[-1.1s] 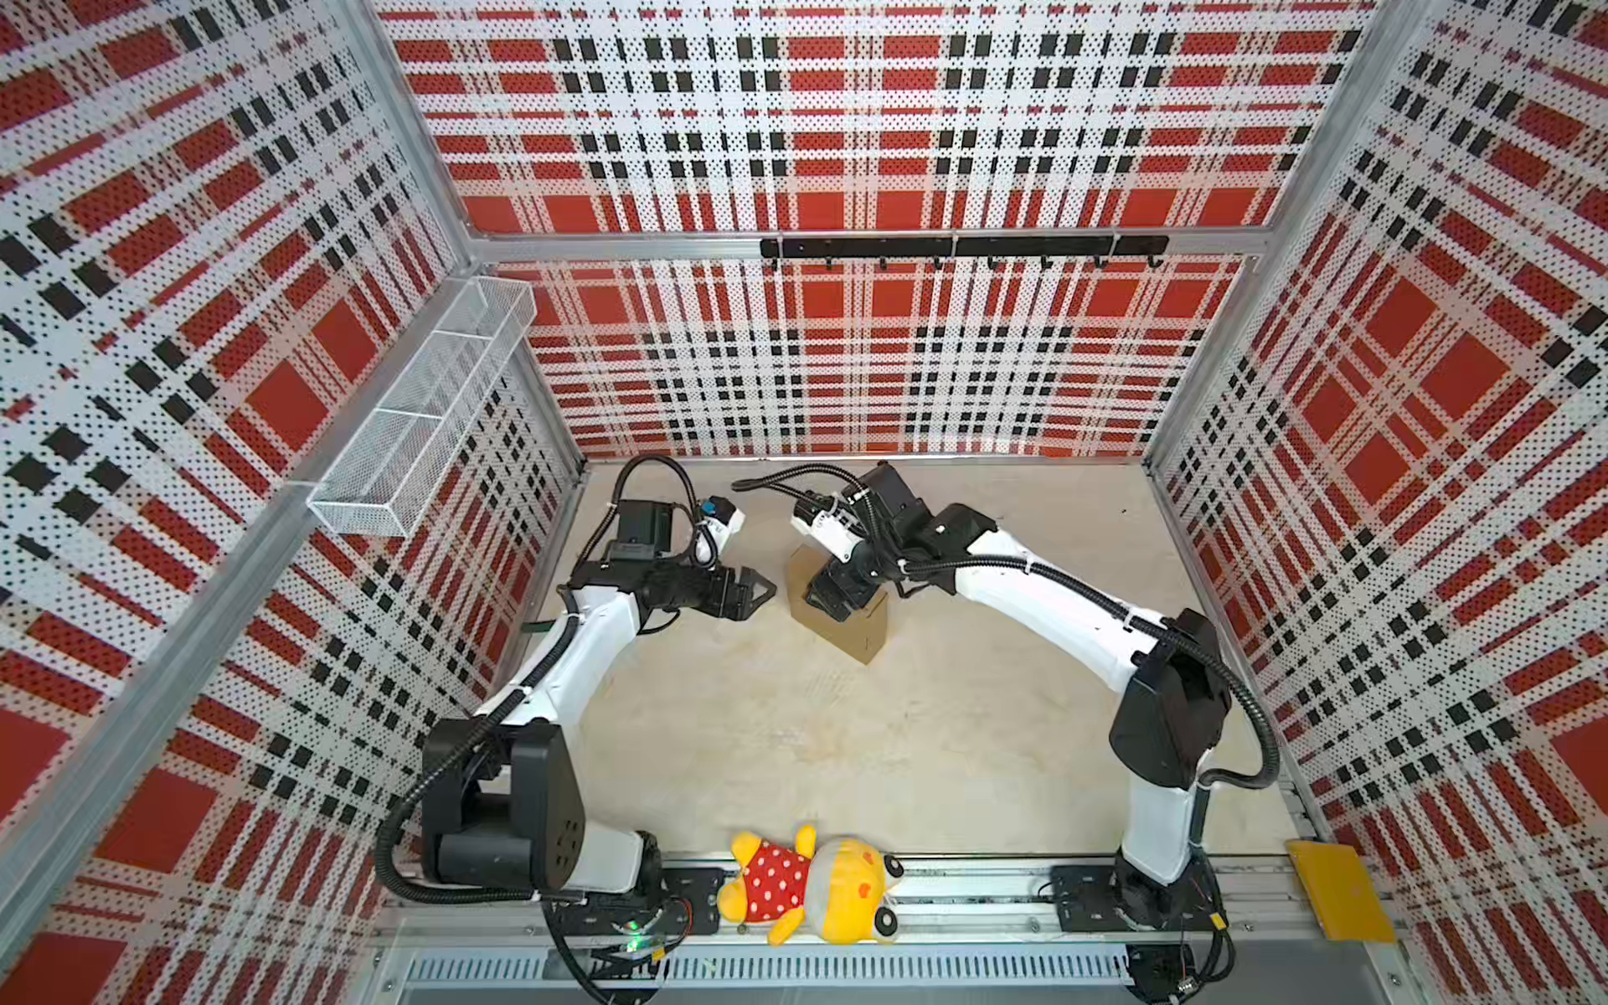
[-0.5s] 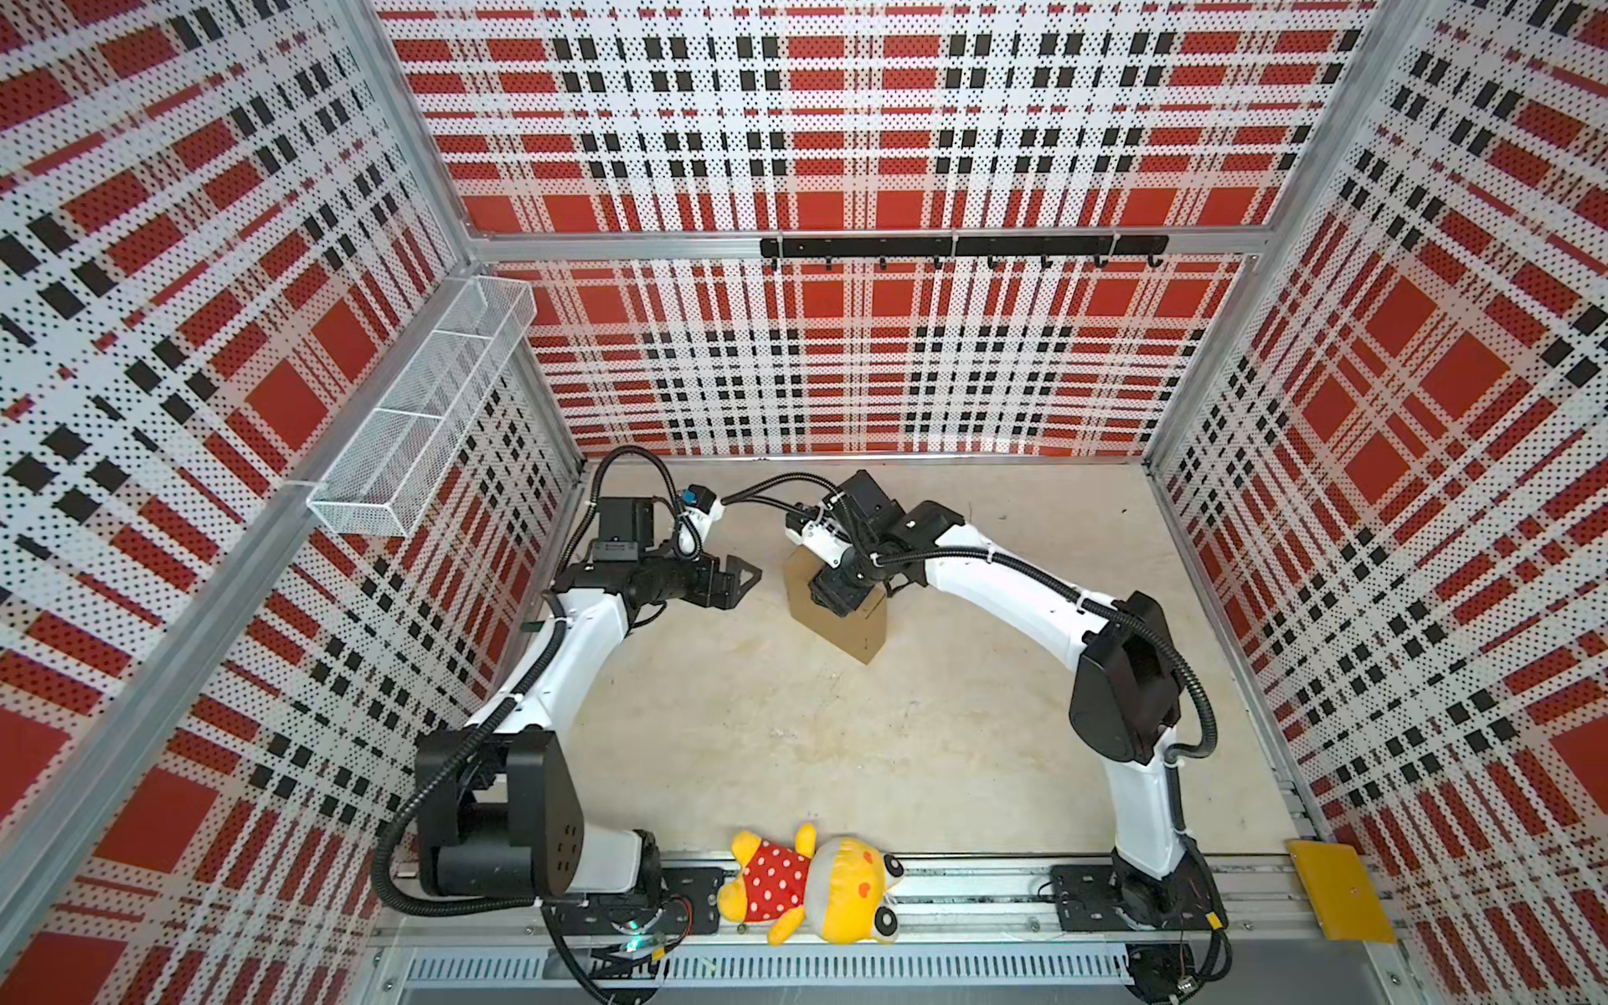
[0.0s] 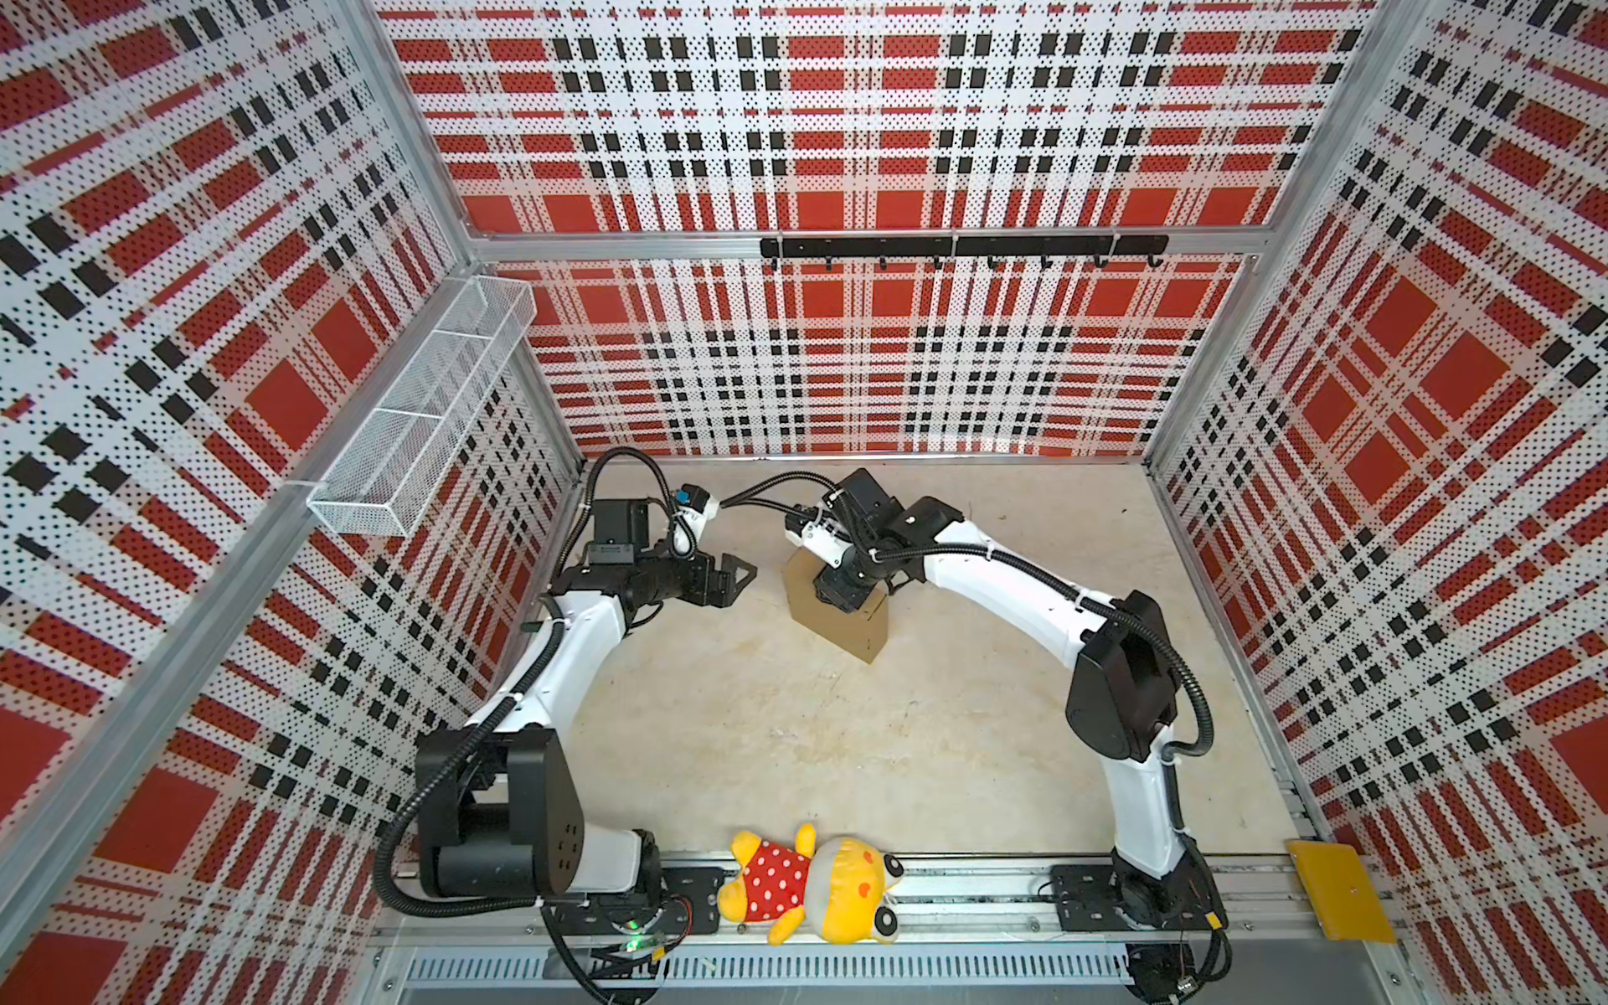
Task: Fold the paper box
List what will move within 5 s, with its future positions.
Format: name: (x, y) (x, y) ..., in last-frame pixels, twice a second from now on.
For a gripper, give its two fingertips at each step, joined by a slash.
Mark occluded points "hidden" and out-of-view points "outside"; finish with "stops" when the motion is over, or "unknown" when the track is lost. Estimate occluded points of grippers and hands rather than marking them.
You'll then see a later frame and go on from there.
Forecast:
brown cardboard box: (837, 603) (859, 583) (872, 603) (869, 622) stops
robot's left gripper: (713, 560)/(754, 572) (700, 557)/(742, 566) (683, 556)/(726, 563) (680, 558)/(723, 565) (672, 557)/(716, 563) (669, 557)/(713, 563) (666, 557)/(712, 563) (690, 558)/(737, 571) (718, 566)/(767, 590) (706, 574)/(757, 596) (684, 578)/(739, 591)
robot's right gripper: (822, 596)/(839, 573) (847, 590)/(857, 563) (875, 622)/(875, 592) (875, 666)/(871, 624) (862, 695)/(858, 633) (847, 668)/(850, 609) (853, 653)/(866, 592) (910, 627)/(943, 573) (989, 610)/(1041, 576) (1029, 610)/(1088, 595) (1030, 598)/(1089, 588)

